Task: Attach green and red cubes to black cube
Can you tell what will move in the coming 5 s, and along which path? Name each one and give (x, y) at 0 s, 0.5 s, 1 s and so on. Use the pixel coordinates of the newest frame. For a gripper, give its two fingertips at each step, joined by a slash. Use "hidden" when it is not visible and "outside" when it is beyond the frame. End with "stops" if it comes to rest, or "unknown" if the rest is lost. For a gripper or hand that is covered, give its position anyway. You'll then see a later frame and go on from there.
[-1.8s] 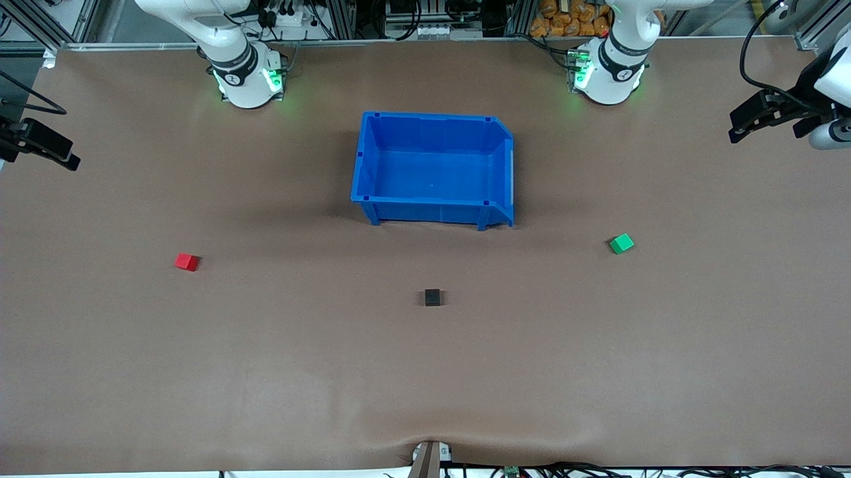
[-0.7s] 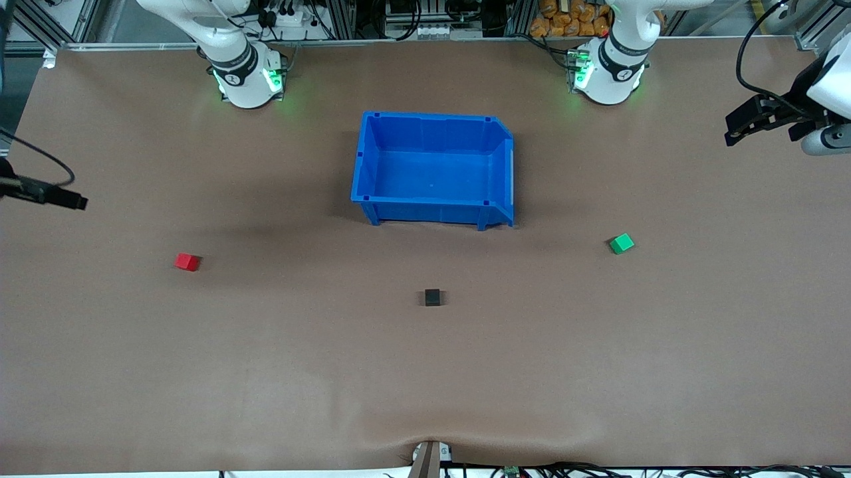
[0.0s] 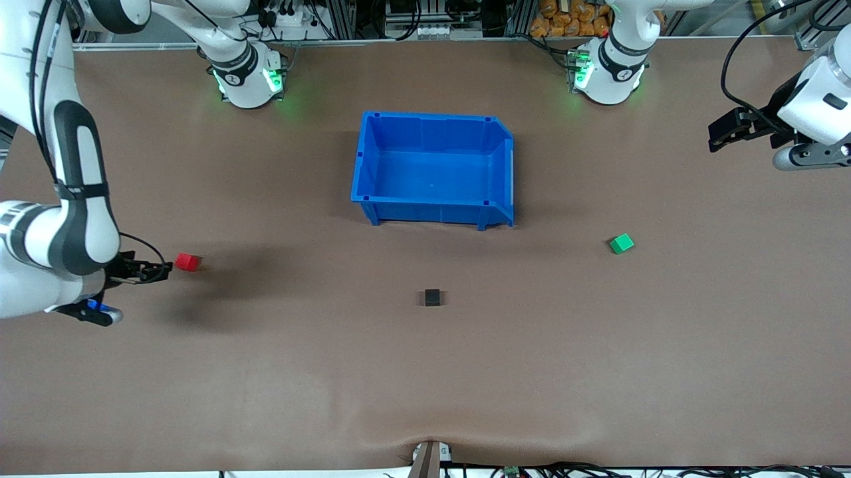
red cube: (187, 263) (187, 263) (190, 263) (208, 272) (263, 308) (346, 331) (395, 312) (406, 301) (416, 297) stops
robot's left gripper: (715, 148)/(771, 143) (707, 155)/(762, 151) (694, 167)/(746, 163) (684, 176)/(734, 172) (681, 203)/(726, 197) (642, 237)/(678, 226) (617, 250)/(648, 236) (614, 247)/(642, 230) (612, 250)/(636, 233) (615, 248)/(628, 238) (613, 251)/(623, 242)
robot's right gripper: (129, 253)/(165, 264) (154, 260)/(182, 270) (173, 260)/(187, 265) (181, 262)/(193, 271) (255, 302)/(258, 319) (338, 323)/(336, 339) (390, 304)/(389, 320) (400, 294)/(400, 309) (411, 290)/(410, 304) (384, 298)/(383, 334) (248, 280)/(260, 320)

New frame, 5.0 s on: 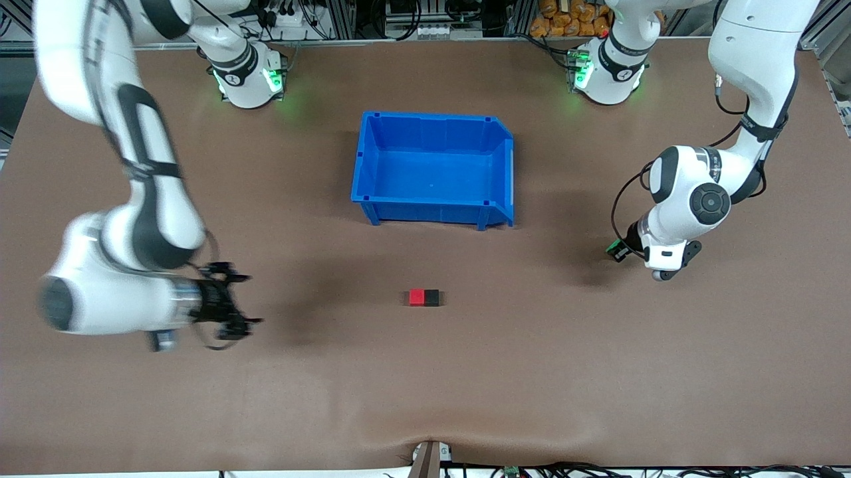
green cube: (617, 248) (608, 260) (602, 274) (585, 291) (564, 298) (544, 302) (521, 303) (495, 300) (477, 299) (459, 297) (453, 297)
robot's left gripper: (613, 251)/(623, 242) (606, 265)/(614, 254) (600, 279)/(606, 266) (585, 295)/(588, 281) (562, 305)/(564, 290) (548, 306)/(548, 290) (524, 309)/(523, 293) (499, 305)/(497, 290) (480, 302)/(478, 287) (461, 302)/(459, 287) (452, 298)/(451, 283)
robot's right gripper: (248, 280)/(260, 320) (86, 239)/(122, 266) (15, 186)/(69, 190) outside/(53, 168) (1, 148)/(63, 145) outside/(43, 140) outside/(41, 140) outside/(41, 140) outside/(39, 140) outside/(44, 140) outside/(49, 135)

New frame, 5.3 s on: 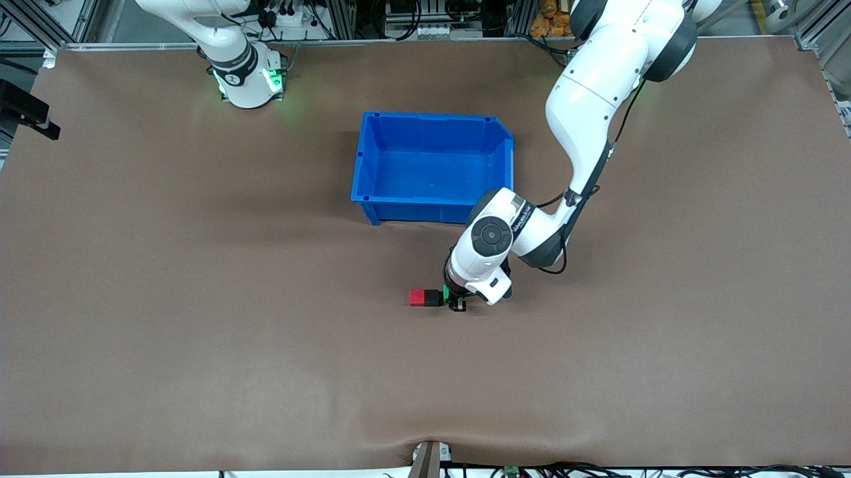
robot's left gripper: (452, 298)/(450, 283) (449, 302)/(448, 288) (449, 301)/(448, 286) (450, 290)/(449, 275) (454, 294)/(456, 260) (501, 276)/(518, 237) (586, 245)/(615, 209) (648, 208)/(690, 182) (686, 166)/(736, 151) (708, 161)/(762, 154) (717, 149)/(773, 143)

